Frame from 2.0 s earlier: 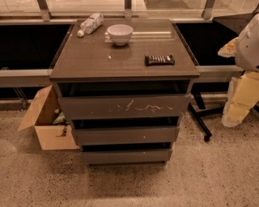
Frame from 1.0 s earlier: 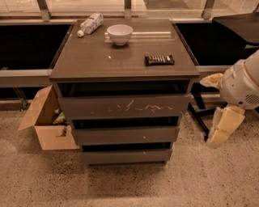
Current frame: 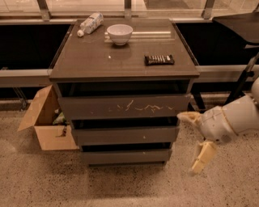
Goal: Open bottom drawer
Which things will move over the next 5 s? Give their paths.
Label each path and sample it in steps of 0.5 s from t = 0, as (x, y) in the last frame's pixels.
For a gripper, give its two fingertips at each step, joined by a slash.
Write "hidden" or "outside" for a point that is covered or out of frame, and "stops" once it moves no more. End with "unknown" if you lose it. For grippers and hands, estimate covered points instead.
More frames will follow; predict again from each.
robot gripper with yellow fingers: (178, 116)/(192, 174) (166, 133)/(180, 186) (156, 154)/(169, 200) (153, 162)/(163, 204) (155, 161)/(163, 201) (158, 157)/(166, 194) (162, 153)/(169, 187) (157, 149)/(164, 183) (151, 146)/(159, 178) (151, 146)/(158, 178) (149, 146)/(154, 178)

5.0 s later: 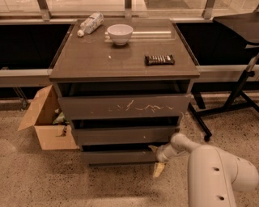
robot gripper with yellow fingers: (149, 146)/(154, 178) (147, 146)/(152, 177) (145, 146)/(149, 177) (144, 149)/(146, 170) (143, 154)/(144, 167) (143, 159)/(144, 168) (143, 165)/(143, 168) (144, 163)/(145, 165) (145, 156)/(147, 169) (145, 147)/(150, 176) (144, 146)/(150, 178)

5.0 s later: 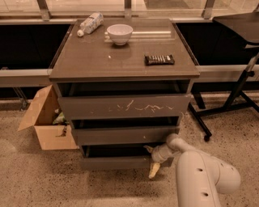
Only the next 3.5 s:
grey drawer: (126, 159) (126, 160) (126, 162) (127, 166) stops
robot gripper with yellow fingers: (144, 146)/(150, 178) (139, 155)/(143, 174) (137, 161)/(139, 169) (137, 171)/(139, 177) (138, 174)/(139, 179) (137, 174)/(139, 179) (136, 173)/(139, 179) (136, 162)/(145, 188)

